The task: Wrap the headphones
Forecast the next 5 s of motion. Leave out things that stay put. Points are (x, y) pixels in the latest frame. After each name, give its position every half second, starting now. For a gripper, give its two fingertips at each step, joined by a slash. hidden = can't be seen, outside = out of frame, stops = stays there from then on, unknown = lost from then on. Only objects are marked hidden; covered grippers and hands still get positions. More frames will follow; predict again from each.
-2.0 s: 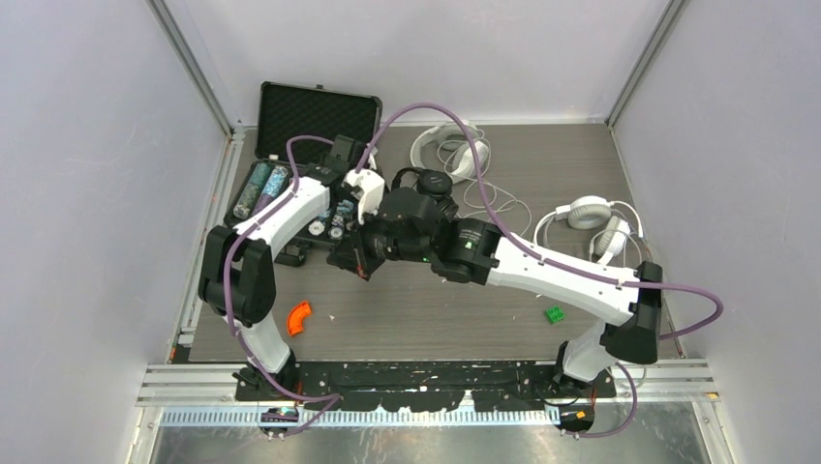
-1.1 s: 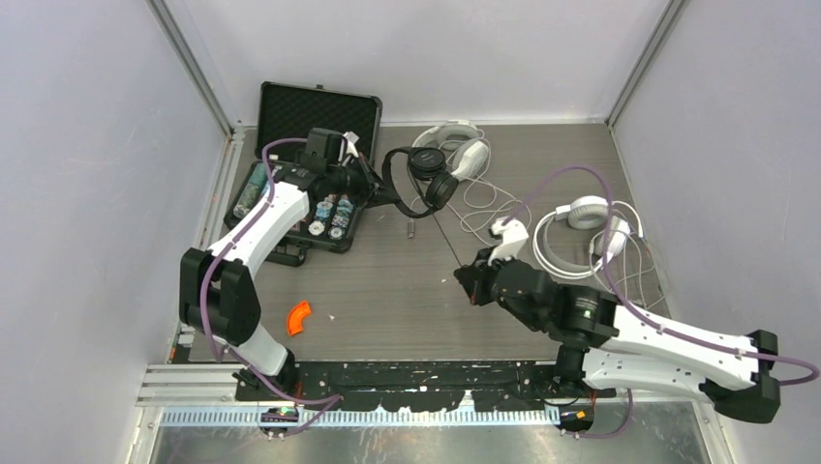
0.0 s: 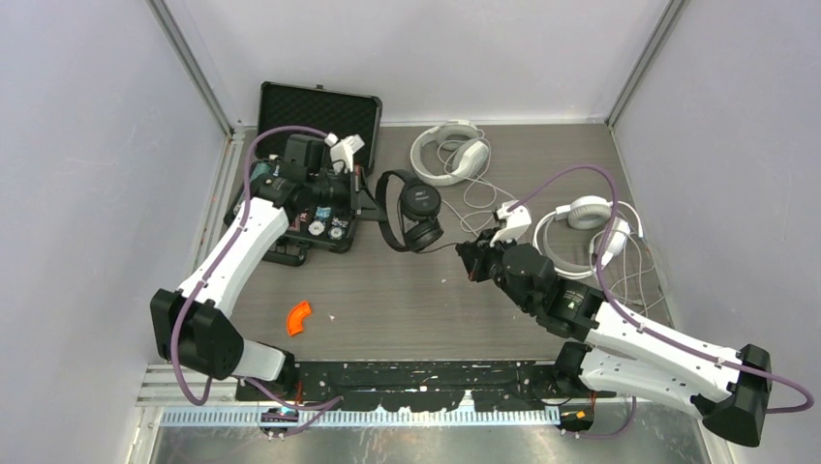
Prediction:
black headphones: (409, 210) (403, 252) (400, 271) (398, 287) (396, 279) (396, 269) (400, 258) (406, 247) (412, 236) stops
robot's left gripper: (386, 218)/(387, 218) (386, 229)/(387, 230) (384, 240)/(385, 241) (386, 254)/(386, 255) (379, 250)/(379, 251) (367, 247)/(368, 248) (365, 245)/(366, 246) (371, 240)/(372, 240) (372, 236)/(373, 236) stops
robot's right gripper: (459, 247)/(459, 246) (430, 278)/(430, 278) (436, 286)/(436, 286) (447, 277)/(447, 277) (429, 277)/(429, 277) (410, 269)/(411, 269) (406, 255)/(408, 256) (410, 252)/(412, 253) (416, 246)/(419, 247) stops

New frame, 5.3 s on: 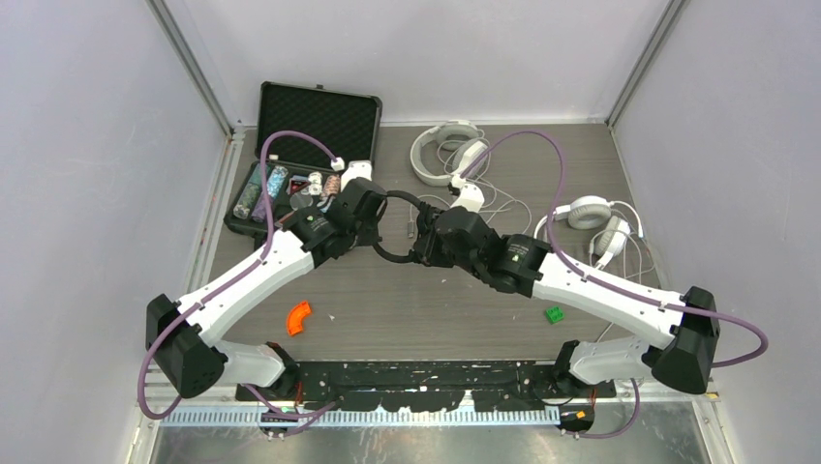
black headphones: (412, 228) (412, 227) (412, 227) (410, 230) (410, 231) (412, 233) (414, 235) (416, 236) (418, 237) (422, 235) (406, 252)
robot's right gripper: (416, 246)/(421, 246) (418, 242)/(423, 243) (415, 239)/(421, 239) (418, 235)/(425, 235) (420, 243)/(420, 243) (425, 244)/(425, 244) (425, 237)/(425, 237) (429, 240)/(429, 240) (427, 243)/(431, 241) (430, 243)/(437, 241) (431, 250)/(446, 246)

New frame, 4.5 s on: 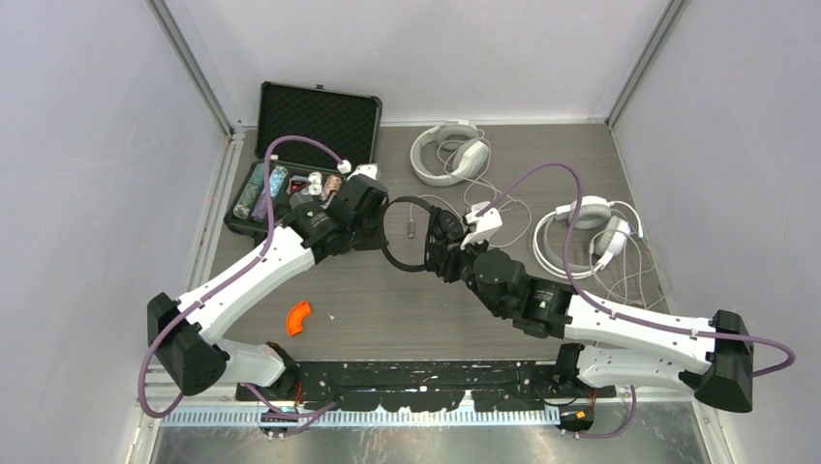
black headphones: (422, 235) (405, 254) (387, 274) (379, 295) stops
white headset with microphone: (585, 237) (585, 237) (585, 237) (585, 237) (585, 237) (585, 237) (585, 237) (585, 237) (585, 237) (579, 233) (571, 227)
robot's left gripper: (381, 239)/(382, 239) (379, 241)/(380, 241) (354, 264)/(355, 264) (342, 290)/(346, 291) (346, 265)/(373, 270) (316, 235)/(355, 250) (311, 238)/(350, 253) (318, 239)/(356, 258) (325, 242)/(361, 262) stops
robot's right gripper: (429, 244)/(437, 241) (432, 250)/(448, 246) (447, 247)/(475, 243) (462, 253)/(493, 253) (461, 248)/(495, 254) (489, 206)/(518, 223) (558, 208)/(579, 233) (553, 214)/(587, 203) (583, 221)/(605, 197) (581, 215)/(591, 193) (590, 201)/(592, 197)

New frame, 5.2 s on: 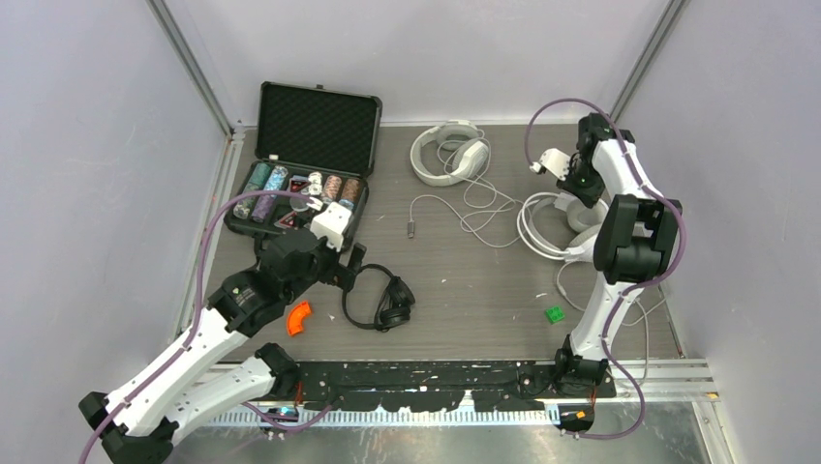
white headset with microphone: (568, 226) (564, 206) (511, 203) (467, 212) (456, 214) (454, 213) (450, 215) (426, 213) (398, 203) (395, 201) (401, 195)
robot's left gripper: (323, 240)/(360, 261) (326, 235)/(365, 250) (368, 193)/(406, 201) (395, 190)/(432, 196) (398, 184)/(433, 194) (406, 189)/(430, 198) (411, 191)/(414, 192) (392, 203)/(394, 204) (347, 186)/(350, 186) (360, 191)/(362, 191) (369, 184)/(371, 183)
robot's right gripper: (590, 203)/(592, 198) (601, 184)/(605, 176) (541, 183)/(546, 175) (496, 204)/(503, 198) (493, 206)/(501, 201) (494, 206)/(502, 200) (484, 208)/(493, 203) (470, 188)/(504, 175) (479, 232)/(508, 213) (470, 253)/(490, 225) (462, 258)/(472, 241)

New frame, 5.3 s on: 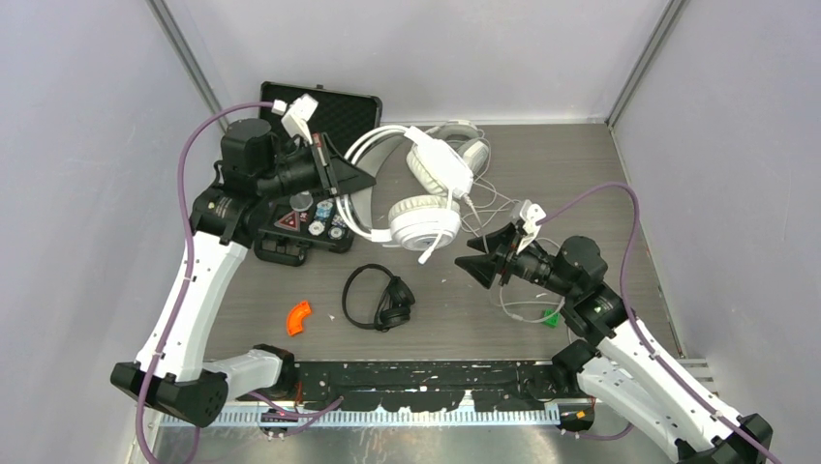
white headset with microphone: (404, 190) (404, 188) (404, 187) (407, 195) (425, 223) (431, 263) (414, 279) (396, 283) (385, 281) (384, 271) (390, 253)
small green brick: (549, 318) hidden hidden hidden (549, 318) (549, 318) (549, 318) (549, 318) (546, 319) (540, 324) (534, 327)
robot's left gripper: (372, 179)/(373, 179) (376, 179)/(377, 179) (377, 177)/(378, 177) (383, 184)/(384, 183) (406, 209)/(407, 208) (419, 237)/(420, 237) (385, 257)/(386, 258) (367, 242)/(368, 244) (365, 233)/(366, 236) (367, 216)/(368, 218) (362, 212)/(364, 214)
robot's right gripper: (457, 258)/(467, 241) (455, 241)/(455, 241) (449, 257)/(454, 248) (442, 251)/(442, 250) (414, 245)/(414, 245) (405, 228)/(405, 228) (434, 237)/(434, 236) (441, 245)/(442, 245) (434, 251)/(434, 250) (425, 256)/(425, 256) (404, 240)/(406, 240)

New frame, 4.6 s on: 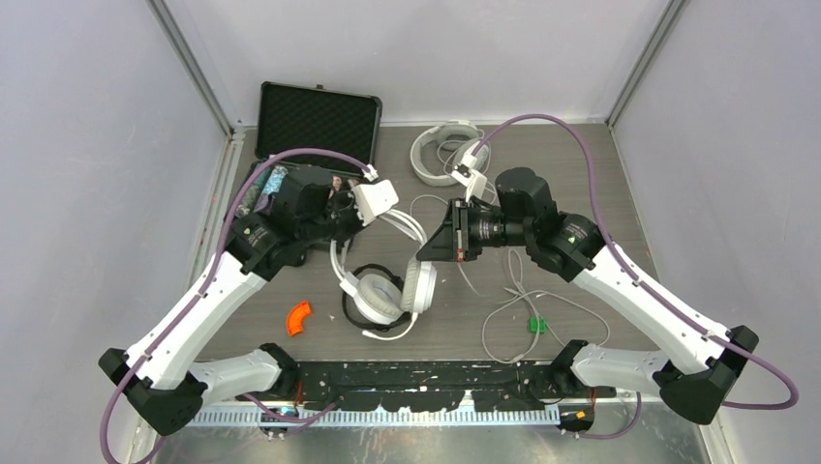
white headset with microphone: (384, 269) (393, 246) (403, 221) (415, 195) (422, 179) (421, 170) (423, 168) (429, 176) (437, 186) (443, 198) (424, 234)
robot's left gripper: (367, 214)/(368, 217) (359, 210)/(361, 212) (358, 198)/(361, 199) (361, 190)/(364, 190) (368, 182)/(371, 181) (368, 177)/(370, 176) (369, 175)/(372, 174) (381, 181)/(383, 181) (400, 199)/(402, 198) (401, 190)/(403, 189) (390, 206)/(392, 207)
robot's right gripper: (418, 255)/(419, 255) (398, 236)/(400, 236) (392, 235)/(394, 235) (399, 258)/(402, 256) (403, 269)/(407, 265) (399, 276)/(403, 270) (403, 281)/(408, 274) (416, 278)/(417, 278) (418, 273)/(422, 269) (419, 279)/(419, 279) (449, 244)/(449, 244)

